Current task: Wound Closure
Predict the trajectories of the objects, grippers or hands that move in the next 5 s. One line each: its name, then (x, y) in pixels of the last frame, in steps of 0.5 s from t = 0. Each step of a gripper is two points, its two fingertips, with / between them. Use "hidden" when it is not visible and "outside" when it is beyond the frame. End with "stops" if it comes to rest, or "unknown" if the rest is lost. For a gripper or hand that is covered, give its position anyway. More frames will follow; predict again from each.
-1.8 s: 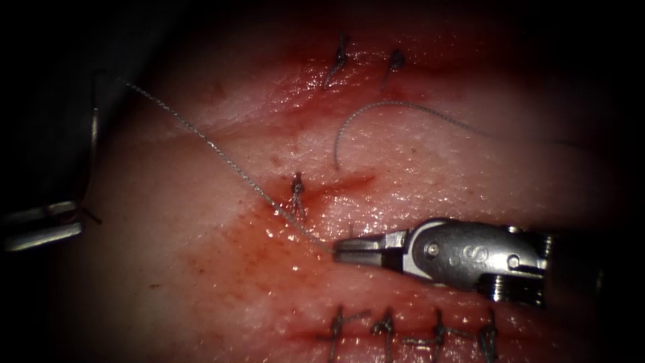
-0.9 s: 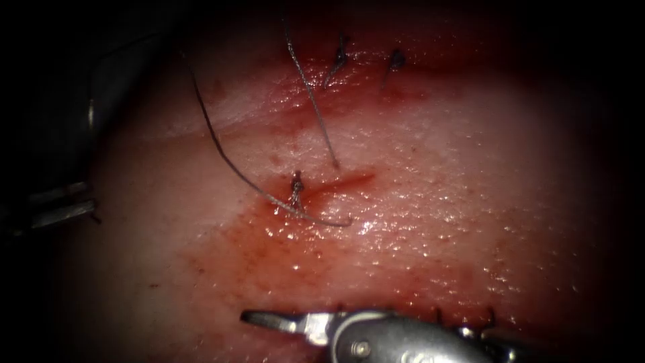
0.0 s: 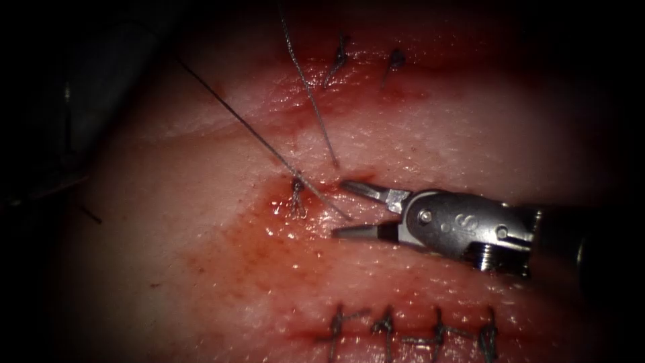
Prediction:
curved suture needle: (68, 134) (68, 136) (62, 133) (55, 129) (48, 126) (49, 128) (55, 133) (61, 139) (74, 152) (90, 167) (92, 170)
dark suture thread: (257, 133) (266, 162) (256, 168) (244, 170) (232, 171) (232, 172) (237, 177) (223, 218) (204, 225) (193, 213) (192, 212)
left gripper: (83, 166)/(88, 178) (84, 169)/(89, 180) (78, 166)/(83, 177) (72, 163)/(77, 174) (67, 159)/(71, 170) (71, 160)/(76, 171) (80, 163)/(85, 173) (83, 170)/(88, 180) (94, 185)/(100, 197) (110, 204)/(118, 222) (110, 208)/(119, 227)
right gripper: (341, 185)/(332, 233) (330, 254)/(327, 271) (339, 259)/(341, 294) (351, 255)/(357, 315) (361, 247)/(371, 329) (350, 192)/(348, 257) (344, 233)/(342, 244) (340, 288)/(339, 313) (343, 240)/(337, 281) (363, 116)/(342, 163) (323, 103)/(303, 136)

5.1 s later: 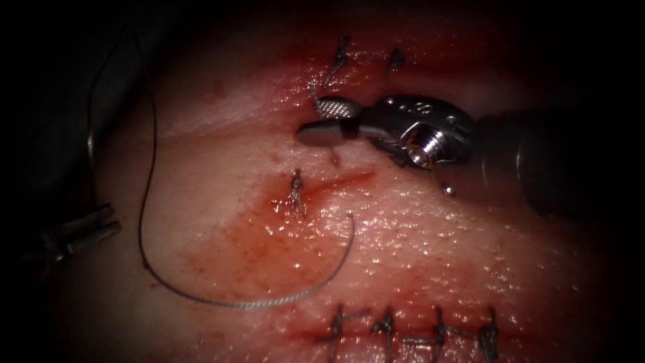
curved suture needle: (92, 170) (94, 165) (98, 207) (104, 250) (104, 250) (104, 250) (104, 250) (104, 250) (104, 249) (105, 246) (120, 253)
dark suture thread: (192, 212) (195, 204) (205, 208) (212, 166) (214, 162) (213, 156) (212, 145) (210, 134) (212, 147) (222, 188) (268, 192)
left gripper: (110, 208)/(119, 227) (114, 202)/(122, 219) (103, 211)/(121, 241) (101, 217)/(148, 268) (117, 116)/(149, 158) (135, 53)/(153, 92) (144, 53)/(158, 89) (138, 60)/(149, 77) (132, 66)/(137, 74) (129, 84)/(136, 97) (203, 110)/(210, 126)
right gripper: (316, 104)/(296, 134) (308, 101)/(306, 113) (309, 93)/(306, 104) (324, 84)/(321, 99) (346, 75)/(343, 91) (375, 56)/(369, 87) (395, 36)/(386, 91) (386, 42)/(378, 97) (375, 56)/(369, 116) (360, 82)/(361, 152) (319, 151)/(322, 187)

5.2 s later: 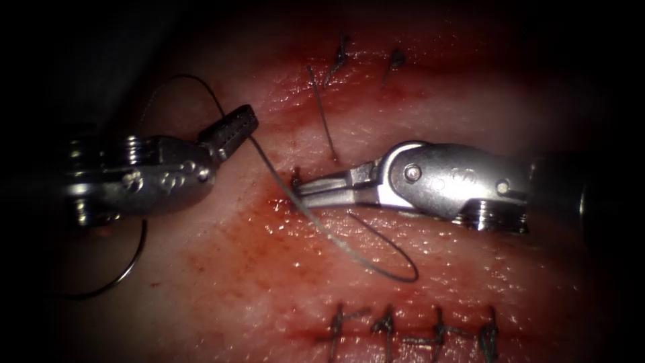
curved suture needle: (127, 258) (126, 261) (125, 260) (126, 255) (127, 253) (128, 252) (121, 246) (112, 239) stops
dark suture thread: (294, 184) (294, 178) (293, 165) (290, 146) (288, 158) (287, 167) (283, 152) (281, 137) (278, 138) (273, 141) (276, 136)
left gripper: (248, 107)/(256, 124) (267, 110)/(273, 127) (280, 133)/(287, 147) (290, 168)/(299, 178) (278, 176)/(286, 188) (272, 171)/(279, 188) (274, 133)/(280, 150) (272, 108)/(277, 124) (283, 135)/(288, 149) (295, 164)/(300, 175) (301, 159)/(306, 170)
right gripper: (295, 189)/(297, 203) (255, 205)/(258, 221) (255, 156)/(249, 196) (281, 64)/(261, 142) (283, 125)/(273, 166) (284, 183)/(284, 195) (270, 198)/(288, 239) (255, 181)/(288, 256) (279, 144)/(294, 200) (304, 111)/(301, 147) (316, 88)/(291, 130)

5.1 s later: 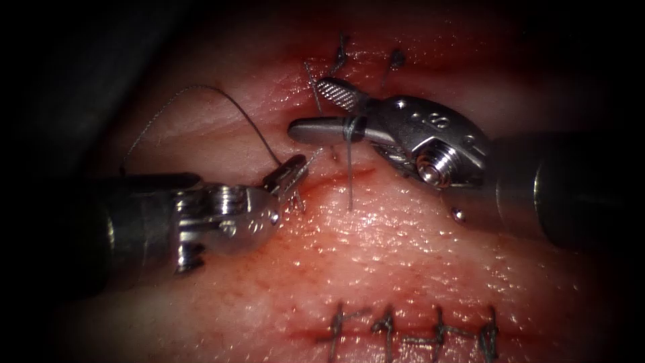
curved suture needle: (116, 237) (116, 237) (116, 238) (118, 242) (121, 238) (125, 231) (131, 208) (137, 188) (141, 184) (136, 190) (142, 188)
dark suture thread: (277, 134) (275, 130) (271, 135) (265, 116) (266, 103) (267, 93) (272, 86) (282, 91) (284, 91) (298, 116) (304, 117)
left gripper: (302, 156)/(307, 167) (301, 153)/(306, 166) (284, 143)/(290, 156) (250, 82)/(255, 96) outside outside outside outside outside outside (246, 50)/(252, 70)
right gripper: (317, 84)/(288, 129) (315, 74)/(287, 110) (306, 91)/(297, 106) (304, 119)/(298, 132) (326, 159)/(320, 173) (354, 202)/(348, 215) (366, 226)/(360, 239) (372, 263)/(364, 276) (371, 263)/(363, 276) (365, 275)/(344, 332) (390, 237)/(370, 307)

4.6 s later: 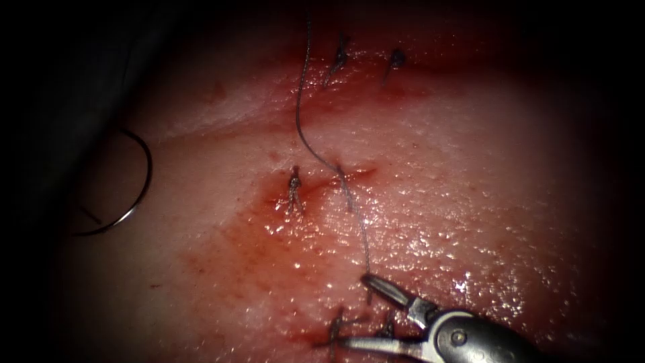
curved suture needle: (135, 192) (143, 188) (141, 197) (142, 198) (143, 200) (143, 200) (142, 198) (136, 191) (135, 182) (141, 170) (147, 159)
dark suture thread: (300, 121) (305, 116) (296, 137) (301, 137) (305, 139) (306, 152) (297, 165) (293, 169) (289, 190) (285, 235) (281, 281)
left gripper: outside (246, 50)/(252, 70) (260, 127)/(265, 145) (283, 135)/(288, 150) (304, 141)/(309, 154) (313, 142)/(318, 158) (302, 156)/(307, 173) (297, 197)/(302, 212) (293, 221)/(298, 236) outside outside
right gripper: (364, 277)/(341, 343) (397, 227)/(378, 298) (340, 156)/(339, 167) (318, 151)/(320, 165) (308, 166)/(314, 180) (335, 249)/(356, 262) (334, 277)/(390, 297) (339, 253)/(368, 266) (341, 225)/(353, 233) (338, 191)/(350, 198) (335, 156)/(346, 162)

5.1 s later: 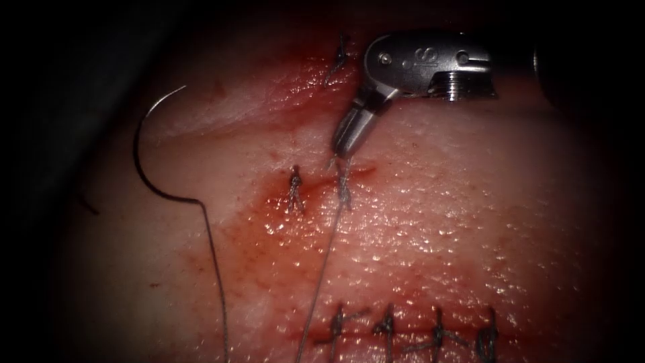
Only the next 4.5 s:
curved suture needle: (148, 156) (145, 161) (142, 166) (139, 171) (140, 153) (141, 134) (140, 128) (132, 125) stops
dark suture thread: (280, 290) (276, 276) (271, 262) (267, 247) (286, 193) (304, 139) (316, 136) (306, 139) stops
left gripper: outside outside outside (217, 311)/(225, 333) (244, 215)/(251, 236) (271, 119)/(277, 139) (301, 149)/(308, 163) (317, 190)/(323, 204) (336, 200)/(342, 214) (333, 200)/(339, 213)
right gripper: (335, 149)/(346, 155) (335, 118)/(353, 141) (336, 87)/(360, 126) (337, 55)/(367, 112) (319, 100)/(337, 139) (302, 144)/(308, 167) (281, 129)/(281, 145) (328, 100)/(321, 113) (352, 95)/(322, 117) (331, 101)/(322, 112)

